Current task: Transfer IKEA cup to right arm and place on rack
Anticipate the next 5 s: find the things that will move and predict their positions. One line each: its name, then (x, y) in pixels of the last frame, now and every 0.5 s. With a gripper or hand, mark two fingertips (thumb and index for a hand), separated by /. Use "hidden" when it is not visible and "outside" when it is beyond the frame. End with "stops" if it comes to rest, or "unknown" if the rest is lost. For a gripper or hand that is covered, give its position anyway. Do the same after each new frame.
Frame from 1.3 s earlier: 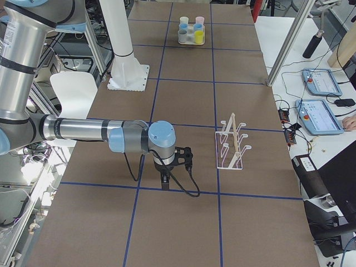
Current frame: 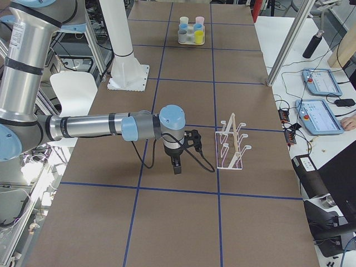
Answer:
pink cup: (200, 22) (200, 22) (200, 22) (200, 22) (200, 22) (200, 22) (200, 22) (200, 22) (199, 22) (199, 20) (204, 11)
human hand: (345, 129)/(342, 125) (346, 131)/(343, 126) (347, 132)/(344, 128) (348, 134)/(344, 129) (348, 134)/(344, 130) (348, 134)/(345, 129) (349, 133)/(345, 129) (349, 132)/(345, 128) (348, 134)/(345, 130) stops
robot's left gripper: outside outside outside outside/(209, 3) (210, 10)/(206, 13) (207, 15)/(203, 18) (206, 18)/(203, 21) (204, 20)/(203, 21) (202, 21)/(202, 21) (201, 21)/(201, 21) (205, 11)/(205, 11)
robot's right gripper: (175, 151)/(180, 168) (195, 131)/(202, 147) (203, 107)/(212, 121) (196, 82)/(204, 95) (193, 68)/(202, 79) (193, 58)/(202, 68) (191, 56)/(200, 66) (190, 58)/(200, 67) (190, 58)/(200, 68) (190, 58)/(200, 67) (188, 56)/(198, 65)

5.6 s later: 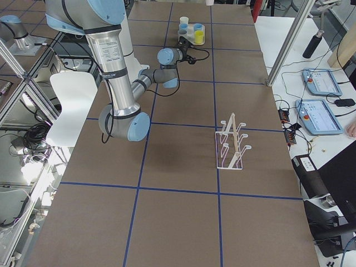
pink cup: (210, 1) (206, 4) (202, 10) (195, 23) (190, 33) (189, 35) (188, 37) (188, 37) (188, 37) (197, 41) (206, 46)
robot's left gripper: outside outside (204, 10)/(204, 10) (194, 27)/(194, 26) (189, 34)/(189, 34) (189, 37)/(189, 37) (188, 38)/(188, 38) (188, 38)/(188, 38) (190, 36)/(190, 32) (197, 30)/(197, 25) (206, 18)/(205, 17)
robot's right gripper: (184, 51)/(194, 59) (180, 49)/(192, 55) (181, 47)/(193, 51) (182, 44)/(195, 46) (182, 43)/(194, 45) (182, 42)/(194, 45) (182, 42)/(193, 44) (183, 41)/(192, 43) (183, 41)/(192, 43) (190, 42)/(199, 44) (204, 53)/(213, 53)

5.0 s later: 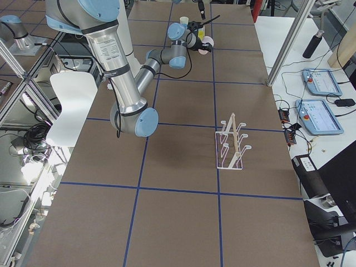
pink cup: (206, 45) (223, 69) (240, 93) (249, 110) (249, 119) (249, 127) (248, 128) (246, 130) (245, 132) (244, 136) (244, 140)
robot's left gripper: (206, 18)/(205, 17) (213, 4)/(210, 7) (213, 0)/(209, 4) stops
robot's right gripper: (203, 53)/(213, 52) (224, 72)/(234, 68) (241, 98)/(253, 90) (247, 119)/(259, 111) (248, 130)/(260, 122) (246, 132)/(257, 125) (244, 136)/(255, 129) (243, 137)/(254, 131) (241, 137)/(252, 130) (239, 137)/(251, 130) (245, 124)/(259, 115)

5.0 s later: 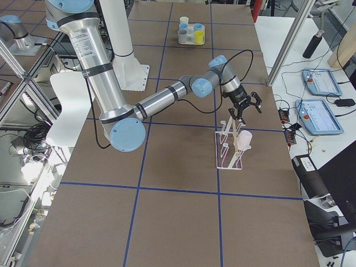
robot's left gripper: (212, 1)/(208, 5) (212, 2)/(209, 6) (214, 2)/(209, 7) (214, 9)/(210, 13) (210, 14)/(206, 19) (203, 22)/(200, 26) (201, 27)/(199, 30) (200, 28)/(198, 30) (199, 29)/(199, 29) (202, 24)/(202, 24) (210, 10)/(210, 10)
robot's right gripper: (245, 125)/(258, 116) (241, 99)/(257, 89) (219, 77)/(233, 77) (199, 58)/(210, 63) (195, 55)/(206, 60) (195, 54)/(206, 60) (195, 54)/(205, 59) (195, 53)/(205, 59) (195, 53)/(205, 59) (194, 53)/(205, 58) (194, 47)/(205, 52)

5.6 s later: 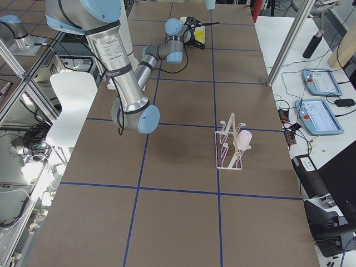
light blue cup: (210, 3) (203, 12) (198, 20) (196, 24) (195, 28) (194, 30) (194, 31) (196, 31) (198, 32) (201, 32) (214, 46)
robot's left gripper: (211, 2)/(211, 2) (205, 12)/(205, 12) (197, 22)/(197, 22) (195, 26)/(195, 26) (194, 29)/(194, 29) (193, 32)/(193, 32) (193, 32)/(193, 32) (193, 33)/(193, 32) (196, 31)/(197, 26) (204, 24)/(204, 20) (210, 8)/(208, 5)
robot's right gripper: (191, 42)/(202, 47) (189, 40)/(201, 44) (188, 38)/(201, 42) (187, 37)/(200, 40) (187, 36)/(200, 39) (187, 35)/(200, 38) (188, 36)/(199, 38) (189, 36)/(199, 37) (190, 36)/(199, 37) (194, 38)/(204, 39) (207, 48)/(216, 48)

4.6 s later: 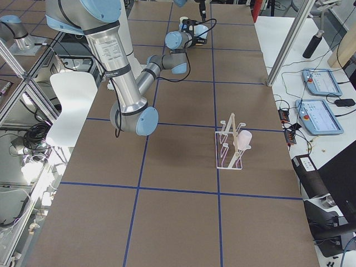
light blue cup: (201, 32) (215, 47) (230, 63) (242, 84) (250, 103) (248, 113) (246, 119) (244, 122) (243, 126) stops
robot's left gripper: (204, 22)/(205, 18) (210, 7)/(208, 5) outside outside stops
robot's right gripper: (196, 39)/(205, 40) (209, 50)/(218, 49) (225, 67)/(236, 62) (243, 86)/(254, 78) (247, 109)/(258, 100) (245, 118)/(255, 110) (244, 122)/(253, 114) (240, 125)/(250, 117) (239, 126)/(248, 119) (237, 126)/(249, 116) (242, 109)/(254, 98)

